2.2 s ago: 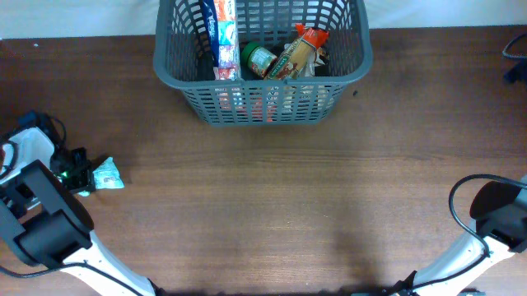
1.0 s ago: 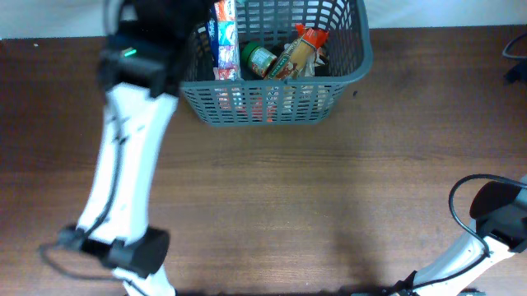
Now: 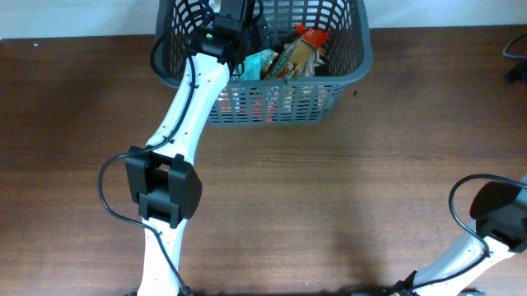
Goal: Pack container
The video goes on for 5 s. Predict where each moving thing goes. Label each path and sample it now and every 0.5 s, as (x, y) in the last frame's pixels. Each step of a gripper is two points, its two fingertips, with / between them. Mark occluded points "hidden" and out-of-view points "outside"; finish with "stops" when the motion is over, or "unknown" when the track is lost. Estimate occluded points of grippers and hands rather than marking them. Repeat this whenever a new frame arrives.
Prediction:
small teal packet: (254, 67) (252, 76) (251, 81) stops
robot's left gripper: (224, 44)/(262, 32) (166, 1)/outside (58, 32)/(124, 15) (31, 83)/(104, 63) (5, 105)/(84, 80) (9, 110)/(89, 88) (20, 147)/(108, 148) (97, 170)/(162, 180) (131, 182)/(183, 193) (146, 187)/(193, 194) (151, 190)/(192, 190)

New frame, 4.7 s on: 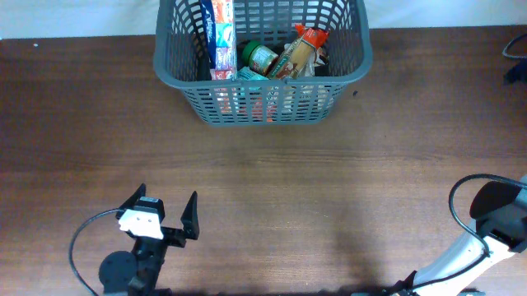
robot's left gripper: (150, 186)/(194, 192) (147, 192)/(187, 189) stops
robot's right gripper: (511, 85)/outside (511, 85)/outside (511, 85)/outside (511, 85)/outside (511, 85)/outside (511, 85)/outside (525, 62)/outside outside outside (492, 45)/outside (443, 123)/(494, 134)

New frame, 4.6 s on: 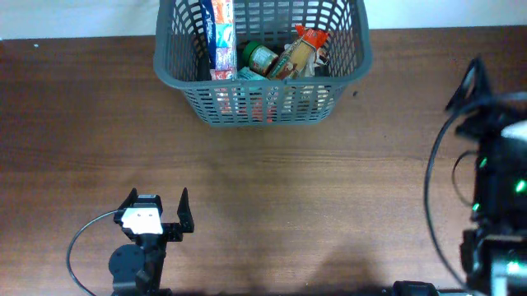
robot's right gripper: (477, 63)/outside (436, 134)/(486, 143) (424, 150)/(472, 158) (414, 161)/(462, 165) (397, 164)/(445, 164) (390, 166)/(436, 167) (380, 176)/(423, 177) stops

